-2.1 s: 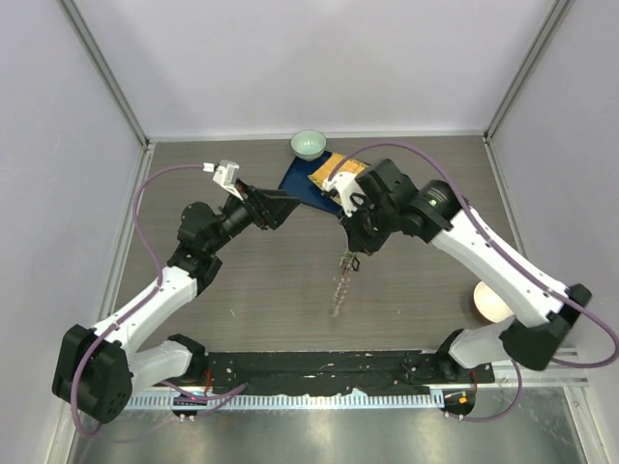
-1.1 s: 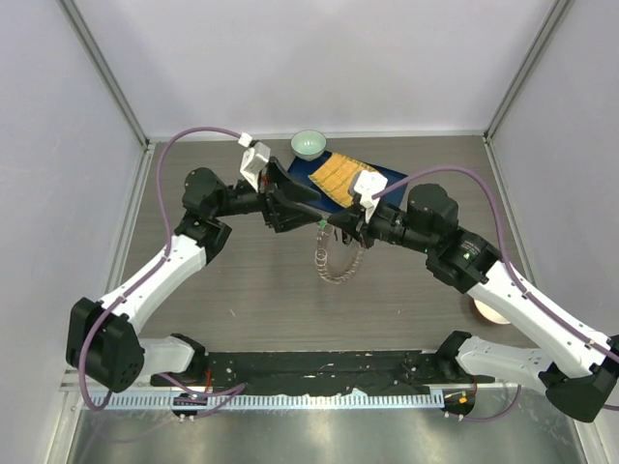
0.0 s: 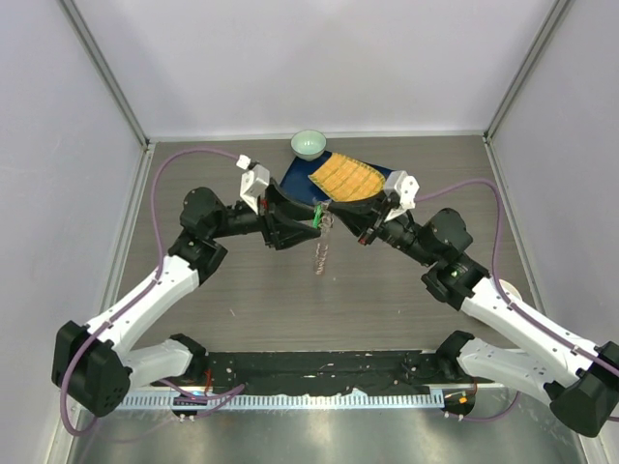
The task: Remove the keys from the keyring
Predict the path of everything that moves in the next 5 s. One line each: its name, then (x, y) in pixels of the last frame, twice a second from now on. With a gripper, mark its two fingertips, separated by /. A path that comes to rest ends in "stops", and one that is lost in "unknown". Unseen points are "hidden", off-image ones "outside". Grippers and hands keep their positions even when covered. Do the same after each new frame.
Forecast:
large metal keyring with keys: (323, 240) (332, 249) (328, 275) (327, 297) (321, 300) (321, 300) (321, 300) (321, 300) (321, 300) (322, 298) (323, 294)
key with green tag: (318, 214) hidden hidden (328, 291) hidden hidden hidden hidden hidden hidden hidden
robot's left gripper: (319, 215)/(320, 231) (306, 200)/(312, 222) (302, 218)/(304, 236) (296, 218)/(304, 235) (213, 206)/(237, 212) (177, 222)/(202, 221) stops
robot's right gripper: (331, 203)/(331, 203) (331, 207)/(331, 207) (327, 229)/(327, 229) (333, 218)/(334, 218) (316, 272)/(326, 266) (294, 267)/(316, 269) (291, 279)/(313, 285) (296, 284)/(314, 290) (296, 284)/(312, 289) stops

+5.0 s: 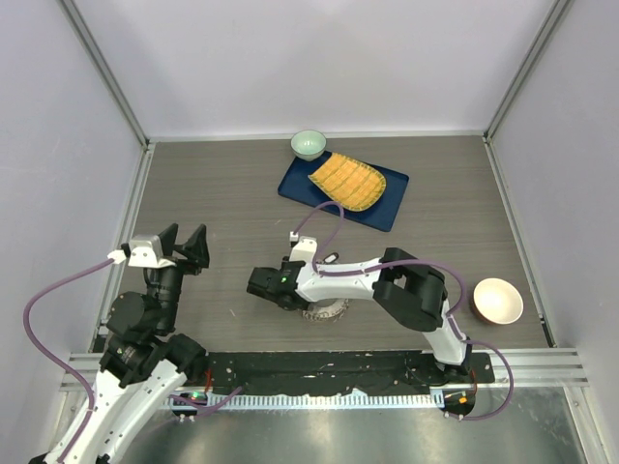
large metal keyring with keys: (323, 294) (328, 265) (342, 236) (324, 243) (323, 252) (323, 247) (323, 243) (323, 239) (325, 239) (326, 239) (318, 247)
key with green tag: hidden hidden hidden (303, 242) (300, 249) (301, 243) (304, 237) (305, 231) (303, 229) (301, 230) (298, 235)
robot's left gripper: (178, 223)/(203, 223) (198, 219)/(223, 222) (245, 203)/(263, 220) (288, 216)/(293, 244) (282, 226)/(286, 256) (283, 228)/(287, 248) (297, 230)/(301, 246) (301, 226)/(307, 240) (305, 224)/(311, 235) (303, 231)/(303, 231) (298, 234)/(298, 234)
robot's right gripper: (296, 284)/(310, 286) (294, 258)/(308, 258) (317, 241)/(326, 236) (321, 260)/(322, 251) (321, 265)/(319, 256) (320, 255)/(318, 247) (320, 250)/(318, 242) (319, 246)/(318, 238) (318, 245)/(318, 238) (320, 246)/(321, 239) (319, 252)/(326, 240)

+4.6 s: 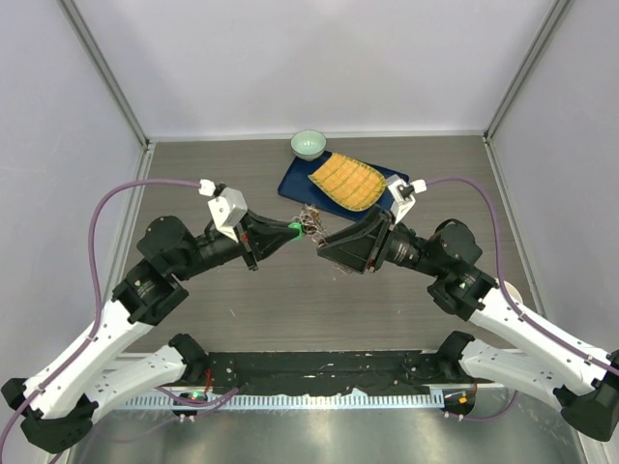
large metal keyring with keys: (327, 239) (315, 249) (320, 260) (324, 271) (325, 272) (324, 270) (323, 265) (328, 249) (327, 241) (327, 237) (327, 236)
key with green tag: (297, 230) (298, 237) (300, 249) (302, 260) (303, 263) (303, 263) (305, 255) (324, 246) (324, 235) (324, 230) (324, 229)
robot's left gripper: (298, 229)/(298, 229) (299, 234)/(299, 235) (301, 245)/(301, 245) (301, 263)/(301, 263) (303, 266)/(303, 266) (303, 266)/(303, 266) (300, 254)/(301, 258) (289, 241)/(297, 264) (316, 243)/(324, 259) (318, 229)/(329, 249) (309, 220)/(322, 239)
robot's right gripper: (320, 247)/(321, 240) (322, 253)/(334, 239) (328, 238)/(344, 216) (321, 265)/(324, 243) (324, 270)/(324, 264) (319, 272)/(321, 257) (323, 257)/(324, 256) (333, 241)/(333, 240) (333, 230)/(334, 229) stops

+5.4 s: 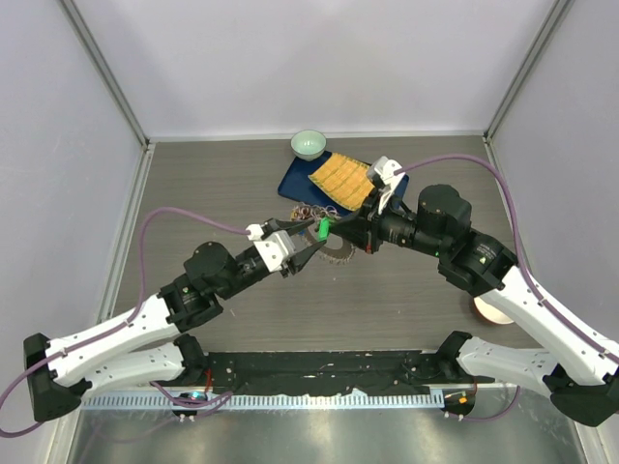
large metal keyring with keys: (327, 235) (327, 235) (327, 237) (328, 237) (328, 236) (328, 234) (326, 232) (322, 228) (319, 235) (315, 272) (317, 285)
key with green tag: (324, 228) (324, 228) (324, 228) (326, 226) (327, 226) (328, 226) (325, 226) (321, 226) (321, 234) (319, 266) (317, 278)
robot's left gripper: (316, 222)/(327, 240) (320, 223)/(329, 238) (321, 214)/(330, 228) (323, 220)/(330, 231) (323, 222)/(330, 232) (331, 229)/(331, 230) (321, 227)/(321, 227) (321, 228)/(321, 228) (309, 231)/(318, 246) (286, 232)/(291, 249) (306, 264)/(305, 280)
robot's right gripper: (332, 226)/(333, 225) (333, 225)/(333, 224) (332, 230)/(333, 229) (335, 229)/(336, 228) (335, 228)/(336, 227) (337, 226)/(337, 225) (336, 231)/(337, 229) (330, 220)/(331, 219) (329, 227)/(330, 226) (323, 269)/(324, 267) (323, 282)/(323, 281)

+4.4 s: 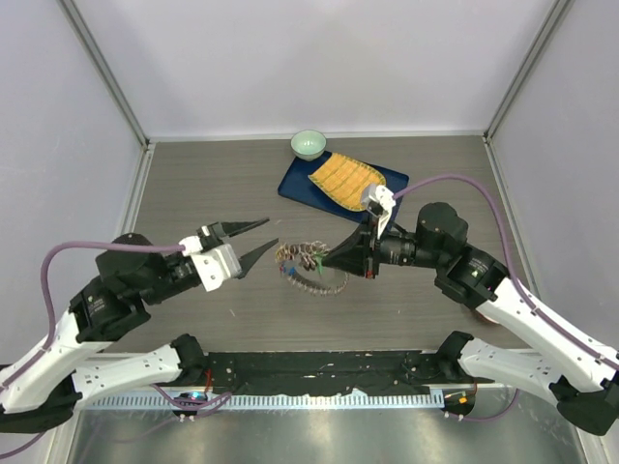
large metal keyring with keys: (314, 269) (316, 282) (318, 295) (317, 295) (317, 295) (317, 294) (317, 293) (317, 293) (318, 290) (326, 279) (335, 279)
key with green tag: (319, 263) (318, 275) (316, 287) (315, 288) (315, 289) (316, 284) (316, 283) (316, 282) (317, 281) (324, 278) (322, 277)
robot's left gripper: (275, 221)/(283, 239) (305, 263)/(304, 279) (311, 264)/(309, 279) (312, 265)/(310, 280) (312, 270)/(310, 279) (311, 272)/(311, 272) (311, 261)/(310, 272) (313, 262)/(312, 272) (311, 269)/(311, 269) (309, 272)/(309, 272) (314, 269)/(314, 269)
robot's right gripper: (325, 258)/(325, 257) (323, 281)/(323, 280) (321, 282)/(321, 281) (320, 282)/(320, 281) (320, 283)/(320, 281) (319, 282)/(319, 280) (318, 281)/(318, 279) (319, 281)/(319, 279) (319, 280)/(319, 279) (320, 269)/(321, 264) (327, 263)/(327, 263)

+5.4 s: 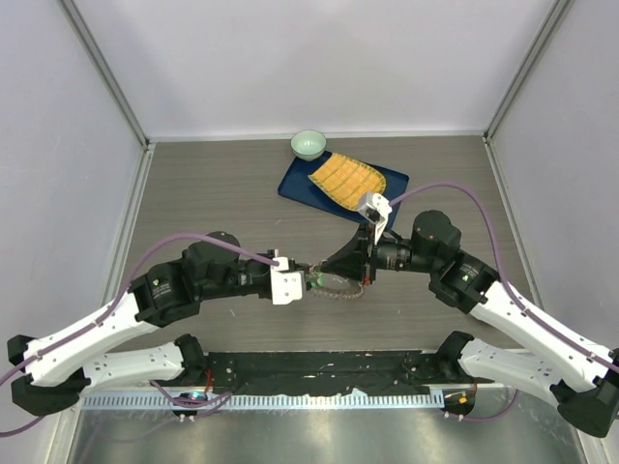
large metal keyring with keys: (333, 281) (324, 286) (318, 280) (297, 299) (283, 317) (280, 324) stops
key with green tag: (314, 279) (309, 282) (307, 275) (298, 298) (292, 342) (289, 367) stops
robot's left gripper: (308, 267)/(308, 267) (303, 267)/(303, 267) (299, 264)/(299, 264) (303, 268)/(303, 268) (300, 255)/(300, 256) (221, 210)/(250, 210) (194, 223)/(223, 213) stops
robot's right gripper: (322, 266)/(322, 266) (317, 268)/(317, 268) (313, 264)/(313, 263) (312, 262)/(317, 248) (324, 258)/(336, 245) (301, 352)/(305, 333) (285, 356)/(289, 339) (283, 359)/(289, 343) (277, 357)/(285, 342) (284, 362)/(291, 351) (289, 359)/(294, 351)

